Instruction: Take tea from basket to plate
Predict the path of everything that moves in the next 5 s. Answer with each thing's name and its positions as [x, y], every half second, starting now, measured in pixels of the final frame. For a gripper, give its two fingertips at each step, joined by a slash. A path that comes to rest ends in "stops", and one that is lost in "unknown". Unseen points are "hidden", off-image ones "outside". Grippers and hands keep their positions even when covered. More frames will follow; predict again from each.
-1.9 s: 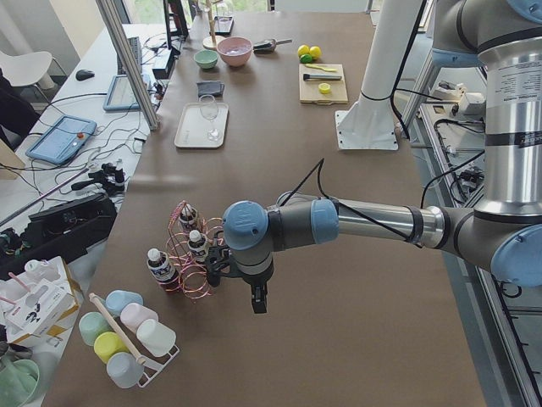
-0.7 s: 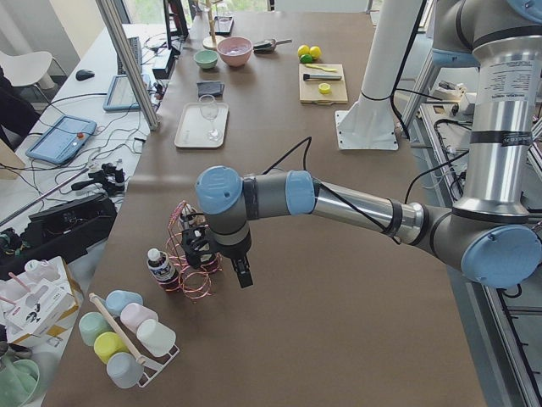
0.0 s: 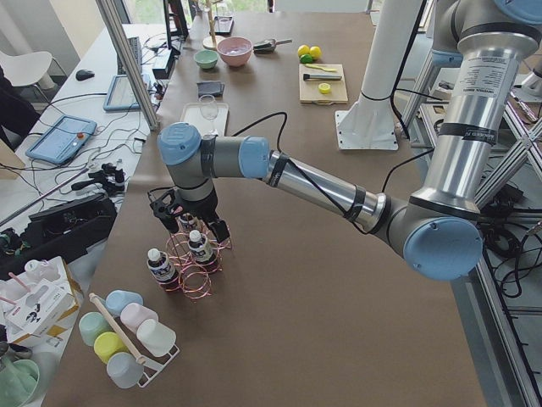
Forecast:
copper wire basket: [197, 253] [197, 253] [197, 253] [197, 253] [197, 253] [197, 253] [198, 253] [199, 252] [210, 234] [221, 217] [234, 187]
tea bottle with white cap: [191, 226] [191, 226] [191, 226] [191, 226] [191, 226] [191, 226] [191, 226] [192, 224] [199, 207] [206, 189] [218, 162]
tea bottle with white cap: [163, 270] [163, 270] [163, 270] [163, 270] [163, 270] [164, 270] [164, 270] [165, 269] [179, 252] [193, 235] [211, 204]
tea bottle with white cap: [203, 252] [203, 252] [203, 252] [203, 252] [203, 252] [203, 252] [203, 252] [204, 251] [216, 231] [229, 211] [242, 180]
robot's left gripper: [221, 241]/[204, 220] [210, 234]/[191, 212] [192, 235]/[171, 215] [183, 233]/[157, 219] [186, 231]/[159, 219] [197, 232]/[171, 220] [191, 231]/[181, 227] [188, 229]/[182, 226] [187, 217]/[181, 215] [200, 170]/[193, 169] [219, 135]/[213, 134]

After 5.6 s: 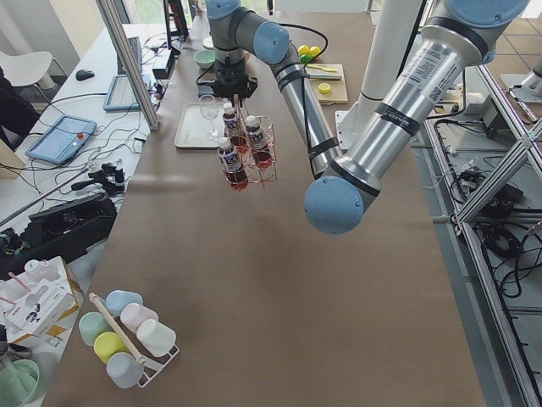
copper wire basket: [249, 148] [265, 129] [269, 121] [273, 113] [277, 108] [280, 110] stops
tea bottle with white cap: [234, 129] [247, 112] [254, 104] [260, 97] [265, 92] [269, 95] [273, 98] [275, 100] [273, 100] stops
tea bottle with white cap: [232, 165] [251, 146] [256, 136] [260, 127] [264, 120] [268, 122] stops
tea bottle with white cap: [258, 142] [273, 123] [277, 116] [282, 109] [285, 104] [289, 106] [292, 108] [294, 110] [292, 110] stops
robot's left gripper: [241, 106]/[235, 106] [256, 90]/[251, 91] [269, 86]/[264, 86] [272, 76]/[267, 76] [278, 71]/[274, 71] [284, 75]/[279, 75] stops
robot's right gripper: [274, 21]/[272, 13] [274, 21]/[272, 14] [274, 21]/[272, 13] [274, 21]/[272, 13] [274, 21]/[272, 13] [274, 21]/[272, 13] [273, 21]/[271, 13] [268, 17]/[265, 10] [260, 10]/[255, 3] [251, 7]/outside [247, 19]/[237, 12]

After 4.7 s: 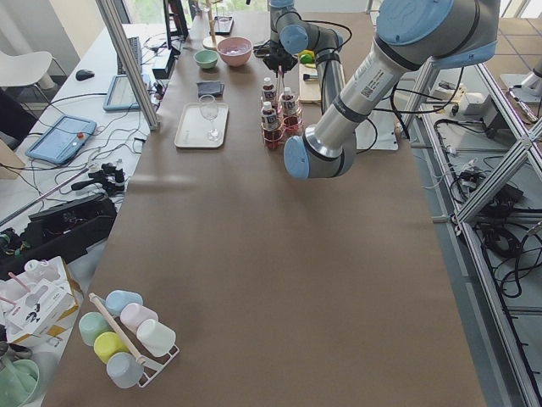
robot's right gripper: [250, 9]/[241, 2] [246, 26]/[236, 19] [251, 42]/[238, 35] [262, 54]/[247, 48] [273, 69]/[258, 64] [278, 79]/[263, 74] [276, 82]/[265, 78] [277, 84]/[267, 81] stops

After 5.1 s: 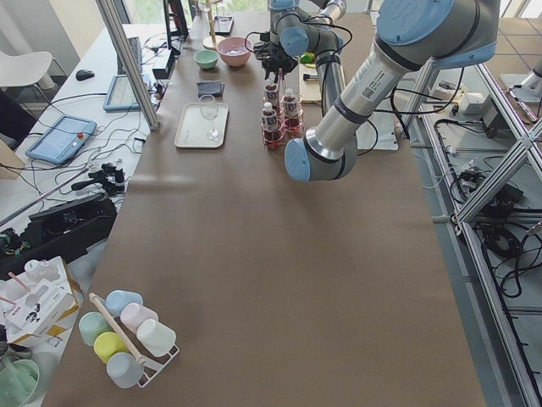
copper wire basket: [282, 115] [282, 115] [282, 115] [282, 115] [282, 115] [282, 115] [283, 115] [282, 116] [282, 116] [277, 117] [268, 118]
tea bottle with white cap: [272, 100] [272, 100] [272, 99] [273, 97] [274, 95] [275, 92] [276, 88] [273, 84] [270, 79] [261, 70] [246, 56]
tea bottle with white cap: [271, 126] [271, 126] [271, 126] [271, 126] [271, 126] [271, 126] [271, 126] [271, 127] [270, 127] [266, 128] [256, 129]
tea bottle with white cap: [291, 112] [291, 112] [291, 112] [291, 112] [291, 112] [291, 112] [292, 112] [291, 112] [290, 111] [285, 111] [277, 112]
robot's right gripper: [276, 87]/[268, 84] [274, 87]/[267, 84] [273, 87]/[268, 85] [274, 86]/[268, 84] [276, 83]/[270, 81] [278, 81]/[272, 79] [281, 77]/[275, 75] [278, 71]/[272, 69] [275, 63]/[269, 62] [269, 51]/[263, 50] [250, 34]/[245, 32]

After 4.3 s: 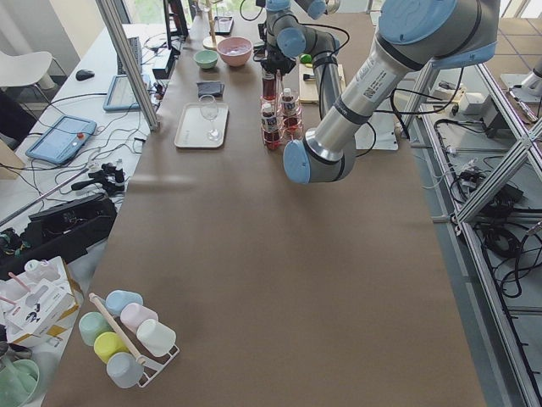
copper wire basket: [281, 116] [272, 117] [263, 118] [255, 128] [246, 156] [237, 184] [224, 208] [210, 223] [197, 234] [189, 240] [186, 243]
tea bottle with white cap: [268, 76] [253, 63] [237, 49] [227, 40] hidden hidden [199, 92] [199, 93] [199, 95] stops
tea bottle with white cap: [270, 127] [261, 128] [251, 130] [240, 141] [227, 171] [214, 202] [198, 226] [183, 242] [170, 254] [163, 261] [160, 264]
tea bottle with white cap: [290, 111] [281, 112] [272, 112] [263, 122] [254, 151] [245, 180] [232, 204] [218, 220] [205, 230] [197, 237] [195, 238]
robot's left gripper: [281, 81]/[276, 81] [280, 81]/[275, 81] [272, 80]/[267, 80] [252, 81]/[246, 82] [239, 106]/[233, 106] [228, 146]/[222, 145] [211, 176]/[205, 175] [196, 199]/[189, 198] [177, 210]/[171, 209] [165, 218]/[159, 217] [162, 219]/[155, 218]
robot's right gripper: [273, 58]/[267, 56] [260, 42]/[255, 40] [238, 27]/[234, 25] [219, 26]/[216, 23] [202, 42]/[199, 39] [199, 62]/[196, 59] [199, 74]/[196, 71] [198, 79]/[195, 75] stops

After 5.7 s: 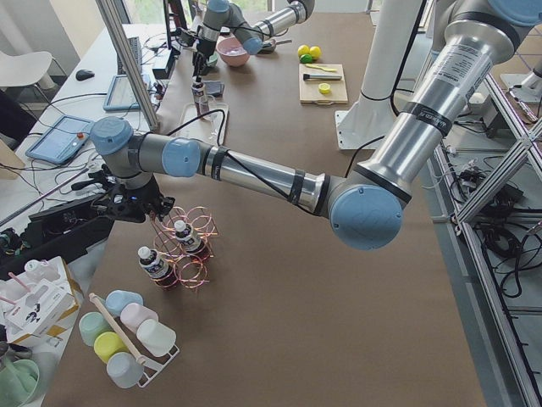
robot's left gripper: [162, 219]/[156, 218] [162, 218]/[155, 217] [169, 216]/[149, 212] [185, 206]/[154, 201] [212, 194]/[181, 187] [243, 220]/[218, 203] [262, 272]/[249, 245] [258, 298]/[258, 266] [255, 305]/[256, 273] [251, 307]/[253, 275] [250, 306]/[252, 274]
robot's right gripper: [199, 83]/[197, 80] [200, 84]/[197, 80] [206, 82]/[201, 76] [213, 75]/[205, 67] [227, 44]/[219, 38] [247, 18]/[244, 14] [264, 14]/[262, 9] [273, 15]/[272, 8] [275, 17]/[274, 11] stops

